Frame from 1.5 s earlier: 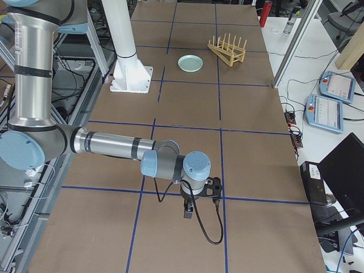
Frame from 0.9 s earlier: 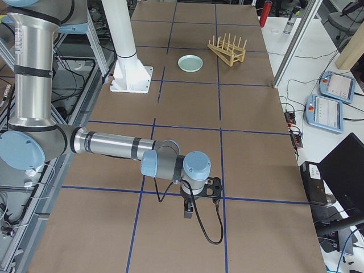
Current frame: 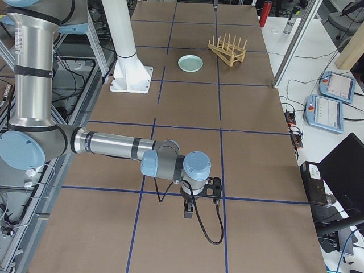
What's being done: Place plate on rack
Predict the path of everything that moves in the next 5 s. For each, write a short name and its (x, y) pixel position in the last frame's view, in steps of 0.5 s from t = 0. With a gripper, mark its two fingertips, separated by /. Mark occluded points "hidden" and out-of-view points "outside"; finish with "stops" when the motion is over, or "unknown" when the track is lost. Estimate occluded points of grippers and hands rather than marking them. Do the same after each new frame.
pale green plate: (190, 63) (190, 63) (190, 63) (190, 63) (190, 63) (190, 63) (194, 59) (199, 55) (204, 51) (216, 36) (229, 20)
robot's left gripper: (214, 11)/(214, 15) (213, 30)/(216, 34) (204, 49)/(209, 55) (196, 62)/(200, 71) (192, 68)/(195, 74) (191, 70)/(193, 74) (192, 71)/(192, 73) (192, 70)/(192, 71) (205, 54)/(205, 54) (222, 31)/(222, 31) (230, 12)/(230, 12)

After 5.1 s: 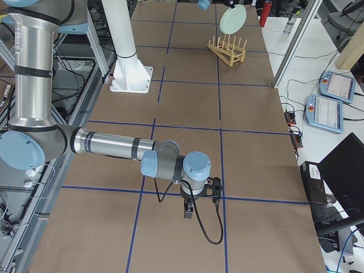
pale green plate: (233, 19) (236, 22) (239, 25) (239, 27) (239, 29) (238, 34) (238, 38) (237, 41) stops
robot's left gripper: (233, 12)/(233, 12) (237, 15)/(237, 15) (239, 18)/(239, 18) (240, 19)/(240, 19) (239, 23)/(240, 23) (238, 28)/(239, 28) (237, 33)/(237, 33) (236, 34)/(237, 32) (231, 35)/(235, 32) (222, 29)/(225, 33) (216, 10)/(214, 15)

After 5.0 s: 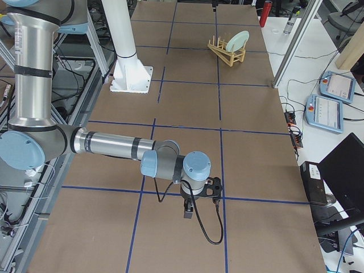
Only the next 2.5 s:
robot's left gripper: (216, 10)/(214, 15) outside/(203, 2) outside/(199, 2) outside/(200, 1) outside outside

